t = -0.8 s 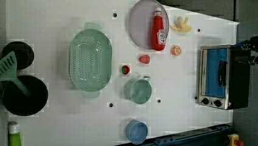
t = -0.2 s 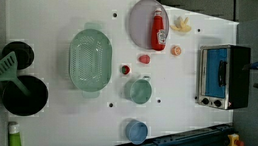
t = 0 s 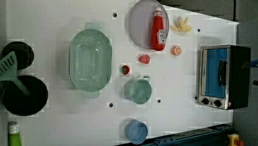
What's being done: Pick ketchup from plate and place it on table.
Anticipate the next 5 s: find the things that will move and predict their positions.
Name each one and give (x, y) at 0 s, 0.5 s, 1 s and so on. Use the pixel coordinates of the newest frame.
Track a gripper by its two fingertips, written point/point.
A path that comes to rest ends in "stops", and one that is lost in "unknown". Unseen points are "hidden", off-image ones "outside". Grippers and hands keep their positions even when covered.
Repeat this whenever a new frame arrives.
red ketchup bottle: (158, 31) (158, 31) (158, 31) (158, 31) (158, 31) (158, 31) (156, 30) (156, 28) (165, 28) (203, 26) (210, 47)
black robot gripper: (242, 66)/(254, 83) (216, 57)/(230, 70) (191, 52)/(205, 62) (174, 46)/(188, 53) (164, 40)/(177, 44) (156, 38)/(168, 42) (149, 39)/(162, 41) (148, 38)/(160, 40) (157, 38)/(168, 40) (191, 37)/(203, 38) (198, 57)/(210, 59)

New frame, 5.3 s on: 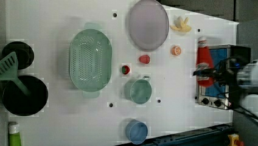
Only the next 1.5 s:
red ketchup bottle: (204, 64) (180, 71) (172, 72) (167, 73)
black robot gripper: (193, 73)/(204, 75) (171, 79)/(182, 80) (167, 78)/(178, 80) (173, 75)/(184, 82)

